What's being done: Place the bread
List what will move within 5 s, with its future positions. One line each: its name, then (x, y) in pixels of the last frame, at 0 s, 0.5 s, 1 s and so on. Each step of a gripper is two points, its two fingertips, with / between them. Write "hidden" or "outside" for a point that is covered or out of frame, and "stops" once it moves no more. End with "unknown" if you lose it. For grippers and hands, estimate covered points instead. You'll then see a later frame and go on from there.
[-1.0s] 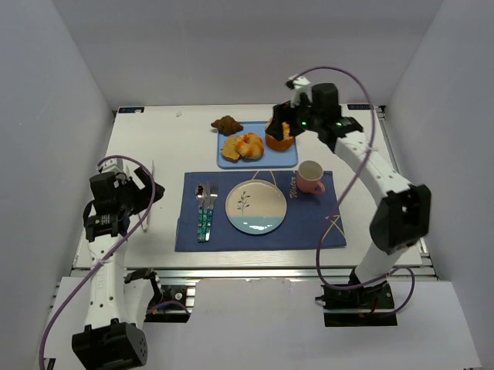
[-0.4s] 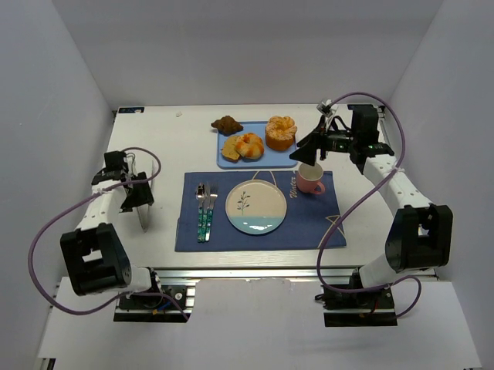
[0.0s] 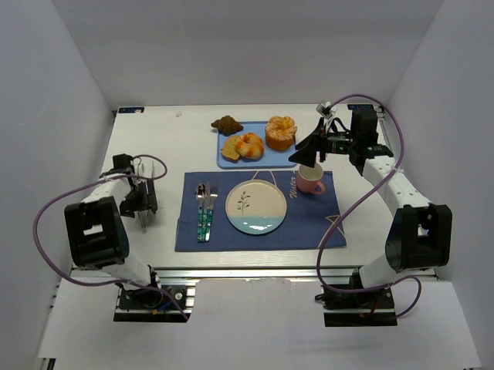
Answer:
round sugared orange bread: (280, 133) (280, 133) (280, 133) (280, 133) (280, 133) (280, 133) (280, 133) (280, 133) (281, 133) (284, 129) (291, 120)
metal tongs: (144, 193) (143, 189) (144, 162) (209, 134) (236, 123) (245, 129) (249, 132) (251, 132) (253, 134) (256, 133) (261, 123)
robot's left gripper: (135, 216)/(153, 212) (137, 202)/(148, 201) (148, 180)/(151, 179) (207, 142)/(213, 139) (232, 132)/(240, 128) (240, 140)/(250, 136) (243, 141)/(252, 137) (245, 140)/(254, 136) (247, 142)/(255, 138) (253, 144)/(256, 143) (260, 130)/(262, 128)
robot's right gripper: (288, 158)/(294, 148) (288, 156)/(294, 147) (288, 156)/(294, 147) (301, 148)/(308, 140) (309, 145)/(316, 138) (309, 146)/(316, 139) (309, 148)/(316, 141) stops

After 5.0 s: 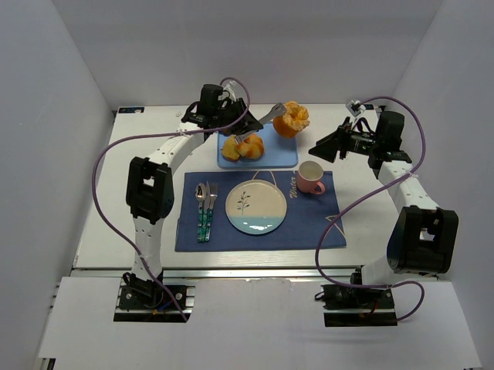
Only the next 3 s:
round sugared orange bread: (291, 119) (285, 133) (273, 186) (268, 200) (264, 201) stops
metal tongs: (261, 123) (251, 138) (234, 185) (226, 202) (214, 197) (177, 177) (155, 190)
robot's left gripper: (260, 129)/(263, 127) (249, 140)/(252, 138) (230, 191)/(233, 190) (224, 210)/(227, 209) (211, 205)/(219, 203) (172, 179)/(176, 178) (144, 200)/(155, 197)

